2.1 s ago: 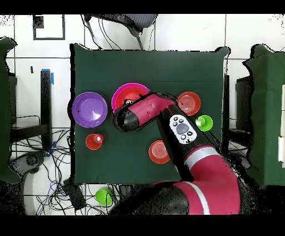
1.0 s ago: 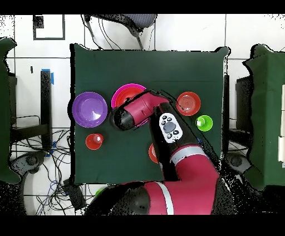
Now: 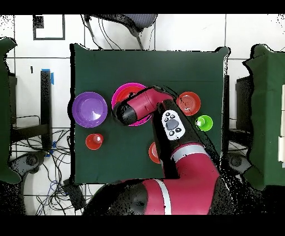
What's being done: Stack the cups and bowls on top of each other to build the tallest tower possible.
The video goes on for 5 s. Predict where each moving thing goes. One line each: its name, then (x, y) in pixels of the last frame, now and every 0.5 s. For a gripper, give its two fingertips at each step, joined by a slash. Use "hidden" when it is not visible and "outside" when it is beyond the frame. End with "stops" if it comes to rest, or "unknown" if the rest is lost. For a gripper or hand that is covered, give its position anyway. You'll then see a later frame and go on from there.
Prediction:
gripper: (136, 101)/(136, 101) (135, 101)/(135, 101) (134, 107)/(136, 99) (134, 107)/(136, 99) (136, 105)/(138, 97) (141, 103)/(145, 95) (145, 102)/(149, 94) (145, 105)/(149, 97) (154, 109)/(159, 101) (169, 112)/(173, 104) (176, 115)/(180, 107)

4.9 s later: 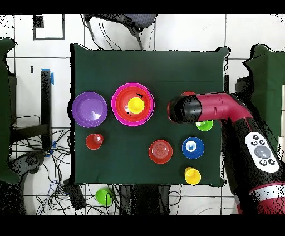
gripper: (176, 115)/(180, 107) (175, 117)/(179, 109) (173, 126)/(176, 118) (171, 133)/(173, 125) (165, 133)/(167, 125) (163, 135)/(165, 127) (160, 135)/(162, 127) (159, 132)/(161, 123) (160, 131)/(162, 123) (162, 134)/(164, 126) (162, 137)/(164, 129)

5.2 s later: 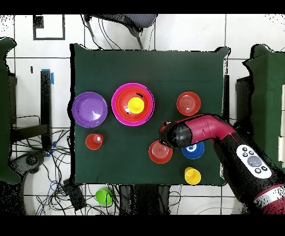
gripper: (163, 138)/(164, 130) (164, 139)/(165, 131) (165, 139)/(166, 131) (172, 142)/(173, 134) (180, 143)/(180, 134) (182, 138)/(182, 129) (183, 137)/(182, 128) (186, 135)/(184, 126) (188, 134)/(185, 127) (195, 135)/(192, 127) (199, 138)/(195, 130)

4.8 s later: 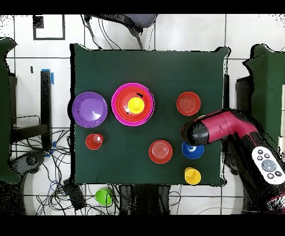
blue bowl: (193, 148) (193, 148) (193, 148) (193, 146) (192, 145) (186, 149) (186, 149) (186, 145) (184, 140) (178, 137) (165, 130)
gripper: (198, 137)/(195, 129) (196, 139)/(193, 132) (187, 142)/(184, 134) (182, 144)/(180, 137) (182, 145)/(179, 138) (180, 142)/(180, 141) (180, 142)/(180, 141) (178, 139)/(178, 139) (177, 134)/(177, 134) (173, 130)/(173, 130) (159, 123)/(159, 123)

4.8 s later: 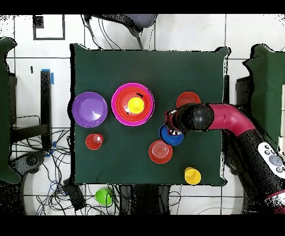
blue bowl: (171, 134) (157, 124) (143, 113) (133, 100) (132, 97) (131, 99) (133, 101) (134, 104) (129, 103) (126, 103) (124, 104)
gripper: (164, 125)/(164, 125) (153, 116)/(153, 116) (140, 103)/(140, 103) (131, 88)/(131, 88) (131, 86)/(131, 86) (130, 88)/(130, 88) (132, 91)/(132, 91) (133, 94)/(133, 94) (131, 93)/(131, 93) (128, 94)/(128, 94) (126, 96)/(126, 96)

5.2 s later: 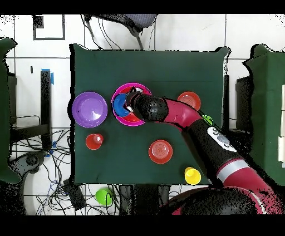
blue bowl: (124, 105) (126, 105) (133, 103) (135, 101) (137, 100) (138, 101) (138, 101) (139, 102) (143, 101) stops
gripper: (126, 96)/(126, 96) (127, 97)/(127, 97) (131, 94)/(131, 94) (135, 91)/(135, 91) (136, 90)/(136, 90) (140, 94)/(140, 94) (144, 94)/(144, 94) (144, 95)/(144, 95) (150, 96)/(150, 96) (152, 97)/(152, 97) (149, 96)/(149, 96)

